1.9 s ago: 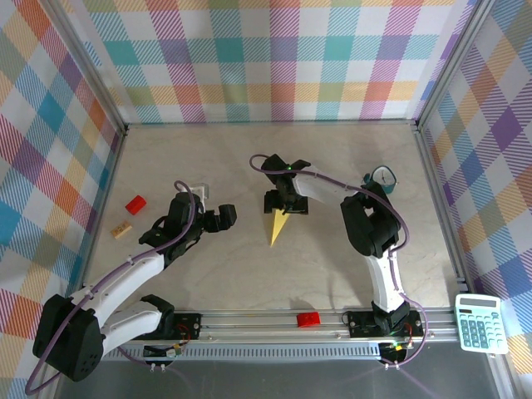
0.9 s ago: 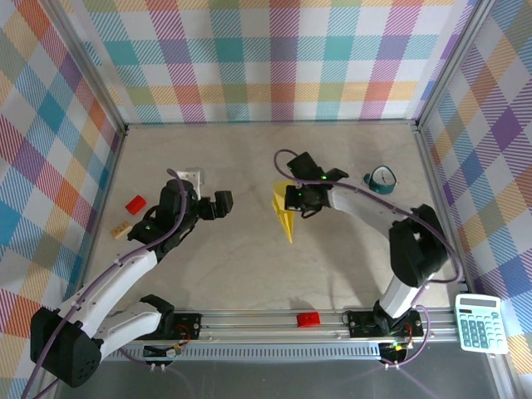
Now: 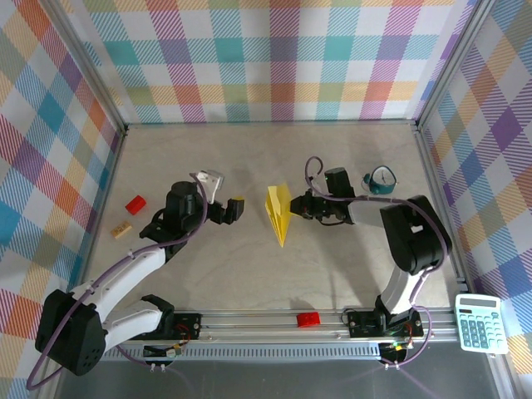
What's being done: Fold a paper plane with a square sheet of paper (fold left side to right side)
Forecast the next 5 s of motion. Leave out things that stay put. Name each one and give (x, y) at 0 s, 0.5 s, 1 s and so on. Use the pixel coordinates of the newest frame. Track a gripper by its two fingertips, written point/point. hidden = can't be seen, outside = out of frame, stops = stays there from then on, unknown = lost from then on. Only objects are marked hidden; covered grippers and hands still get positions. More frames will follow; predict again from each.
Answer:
robot's right gripper: (288, 209)/(288, 210) (287, 217)/(288, 218) (289, 214)/(297, 217) (288, 212)/(300, 214) (284, 220)/(295, 224) (281, 225)/(291, 228) (283, 222)/(294, 226) (279, 222)/(290, 224) (277, 222)/(286, 224) (277, 224)/(283, 225) (273, 227)/(278, 227)

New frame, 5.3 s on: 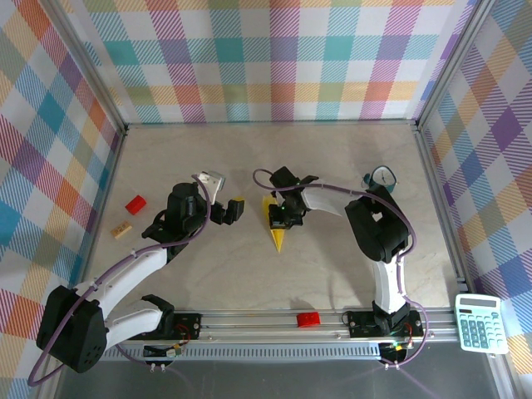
yellow paper plane: (274, 219) (295, 187) (301, 180) (299, 184) (299, 195) (298, 204) stops
robot's left gripper: (213, 186)/(240, 198) (213, 186)/(240, 199) (214, 186)/(240, 199) (214, 186)/(240, 199) (215, 187)/(241, 199) (215, 187)/(241, 199) (215, 187)/(241, 199) (215, 187)/(241, 199) (215, 186)/(241, 199) (202, 181)/(231, 193) (196, 180)/(226, 191)
robot's right gripper: (276, 228)/(276, 228) (294, 194)/(294, 194) (301, 189)/(301, 189) (298, 192)/(303, 192) (298, 207)/(305, 207) (296, 213)/(307, 212) (295, 211)/(307, 210) (295, 212)/(307, 210) (298, 202)/(315, 200) (347, 197)/(378, 200) (371, 207)/(400, 215)

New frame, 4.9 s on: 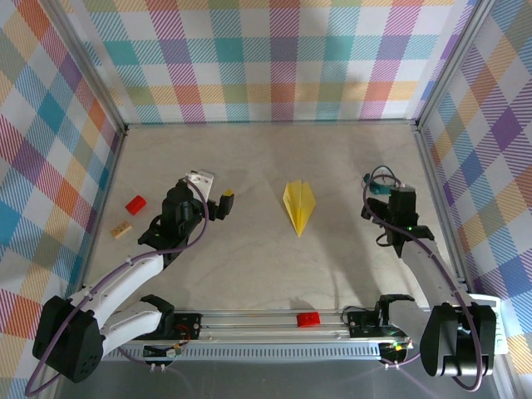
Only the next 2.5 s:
robot's left gripper: (196, 180)/(226, 191) (196, 180)/(226, 191) (181, 182)/(212, 190) (170, 192)/(201, 194) (167, 201)/(196, 201) (164, 195)/(192, 192)
robot's right gripper: (372, 207)/(402, 216) (361, 204)/(389, 209) (352, 196)/(379, 196) stops

